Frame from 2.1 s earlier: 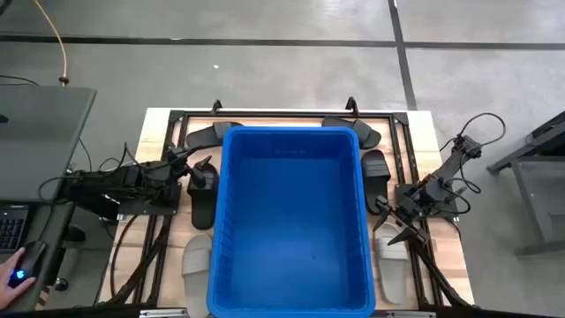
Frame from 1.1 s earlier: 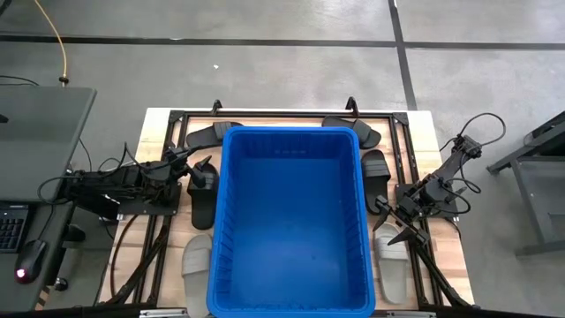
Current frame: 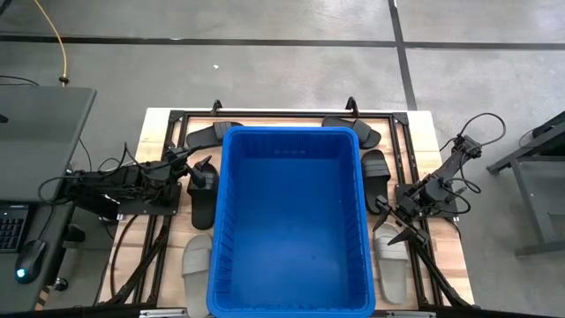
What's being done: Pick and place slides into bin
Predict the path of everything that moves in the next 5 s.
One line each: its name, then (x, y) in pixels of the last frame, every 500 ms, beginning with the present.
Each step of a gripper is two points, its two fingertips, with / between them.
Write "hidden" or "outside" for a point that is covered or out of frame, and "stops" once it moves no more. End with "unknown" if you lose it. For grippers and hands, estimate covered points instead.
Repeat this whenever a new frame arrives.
robot's left gripper: (202, 146)/(211, 156) (210, 150)/(216, 159) (206, 142)/(205, 148) (208, 145)/(206, 152) (202, 144)/(195, 151) (200, 128)/(199, 142) (222, 131)/(221, 147) (224, 136)/(221, 152) (224, 136)/(221, 152) (225, 138)/(222, 155) (228, 142)/(225, 159)
robot's right gripper: (388, 244)/(374, 232) (388, 244)/(374, 232) (376, 222)/(367, 206) (388, 188)/(375, 186) (404, 171)/(386, 176) (413, 179)/(395, 173) (399, 257)/(395, 247) (411, 282)/(409, 265) (407, 289)/(405, 271) (401, 282)/(402, 265) (399, 264)/(402, 248)

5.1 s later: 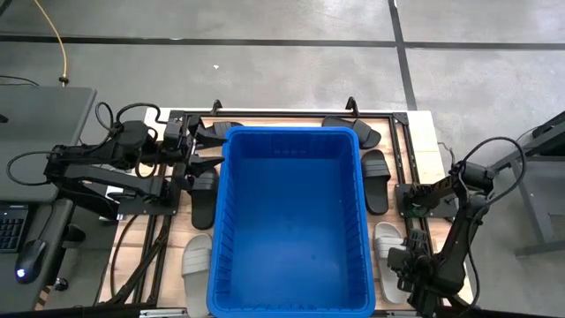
light gray slide sandal: (391, 263) (391, 263) (392, 262) (394, 257) (397, 264) (405, 276) (413, 287) (406, 291) (388, 274) (333, 211) (302, 170)
robot's left gripper: (228, 142)/(225, 159) (230, 143)/(227, 160) (230, 143)/(227, 159) (233, 145)/(229, 162) (237, 148)/(233, 164) (237, 151)/(233, 166) (237, 149)/(233, 166) (237, 151)/(233, 166) (237, 152)/(233, 166) (245, 160)/(242, 171) (259, 162)/(259, 169)
robot's right gripper: (399, 261)/(402, 245) (401, 269)/(405, 253) (398, 259)/(402, 245) (397, 246)/(403, 236) (405, 255)/(405, 255) (418, 258)/(418, 258) (424, 269)/(424, 269) (418, 284)/(418, 284) (379, 256)/(379, 256) (333, 183)/(333, 183) (308, 138)/(308, 138)

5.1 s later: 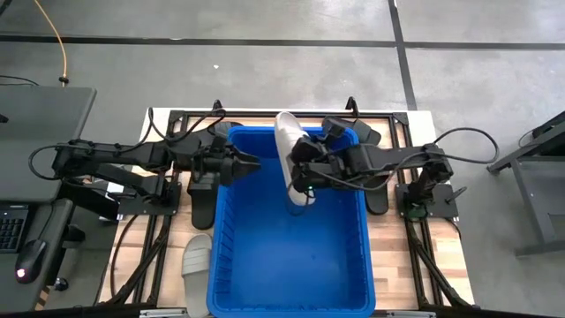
light gray slide sandal: (294, 159) (283, 150) (280, 150) (282, 154) (276, 157) (273, 161) (273, 166) (273, 171) (272, 177) (271, 185) (268, 198)
robot's left gripper: (260, 160)/(262, 166) (260, 154)/(264, 157) (263, 161)/(267, 164) (262, 175)/(263, 179) (262, 166)/(266, 170) (263, 160)/(267, 162) (266, 165)/(269, 170) (268, 170)/(268, 171) (264, 175)/(265, 176) (260, 191)/(260, 193) (257, 199)/(256, 201)
robot's right gripper: (304, 137)/(304, 137) (291, 125)/(291, 125) (287, 130)/(287, 130) (293, 134)/(293, 134) (284, 137)/(284, 137) (281, 140)/(281, 140) (279, 145)/(279, 145) (274, 154)/(274, 154) (288, 176)/(291, 165) (300, 184)/(303, 171) (301, 180)/(302, 169)

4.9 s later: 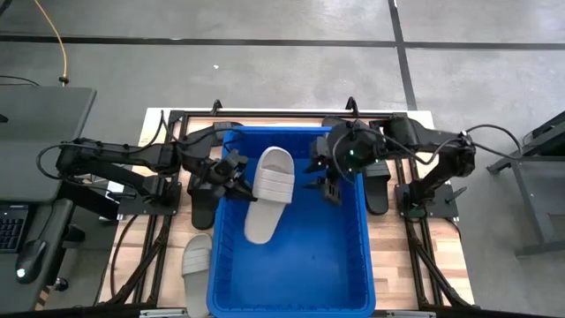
light gray slide sandal: (269, 195) (264, 206) (260, 213) (254, 227) (256, 227) (259, 228) (262, 229) (267, 223) (284, 196) (286, 167) (280, 165)
robot's left gripper: (258, 198)/(257, 200) (252, 209)/(250, 210) (246, 215)/(245, 217) (243, 226)/(242, 227) (244, 226)/(242, 227) (247, 227)/(245, 228) (250, 227)/(249, 228) (252, 222)/(246, 226) (236, 197)/(225, 205) (222, 155)/(216, 165) (218, 154)/(214, 164)
robot's right gripper: (303, 185)/(304, 173) (324, 154)/(323, 148) (323, 165)/(318, 162) (302, 181)/(299, 176) (290, 190)/(288, 184) (285, 201)/(283, 195) (281, 204)/(281, 204) (289, 198)/(289, 198) (308, 180)/(308, 180) (313, 155)/(313, 155) (298, 161)/(298, 161)

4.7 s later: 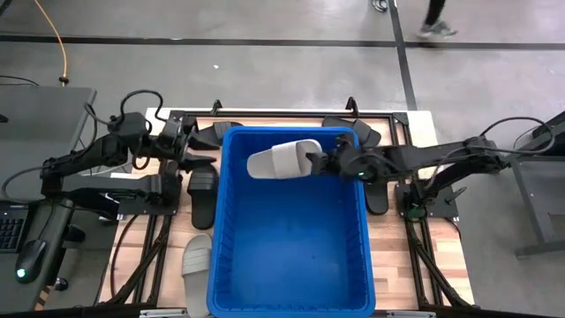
light gray slide sandal: (284, 160) (276, 169) (276, 167) (279, 172) (280, 175) (278, 177) (281, 180) (281, 182) (276, 183) stops
robot's left gripper: (220, 150)/(217, 161) (217, 158)/(212, 168) (215, 164)/(209, 174) (212, 171)/(205, 180) (211, 174)/(203, 184) (210, 176)/(201, 185) (210, 176)/(201, 185) (209, 176)/(201, 186) (209, 176)/(201, 186) (208, 178)/(200, 188) (203, 184)/(193, 194)
robot's right gripper: (308, 154)/(308, 154) (293, 164)/(293, 164) (292, 163)/(292, 163) (302, 173)/(302, 173) (305, 171)/(305, 171) (301, 177)/(305, 177) (303, 177)/(312, 178) (305, 181)/(313, 181) (298, 181)/(306, 182) (303, 187)/(319, 187) (298, 200)/(313, 200)

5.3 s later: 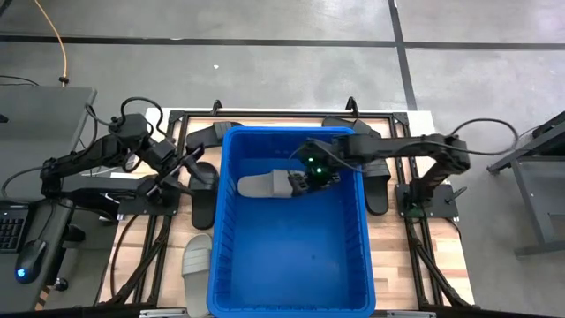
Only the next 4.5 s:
robot's left gripper: (204, 184)/(194, 194) (166, 157)/(162, 169) (149, 177)/(145, 189) (149, 193)/(144, 205) (162, 165)/(166, 174) (182, 177)/(184, 181) (188, 183)/(188, 188) (154, 176)/(155, 187) (153, 133)/(151, 147) (181, 74)/(179, 84)
robot's right gripper: (293, 196)/(306, 193) (293, 202)/(300, 192) (294, 199)/(303, 189) (294, 196)/(304, 186) (293, 192)/(303, 181) (291, 196)/(299, 185) (289, 194)/(297, 180) (289, 193)/(297, 179) stops

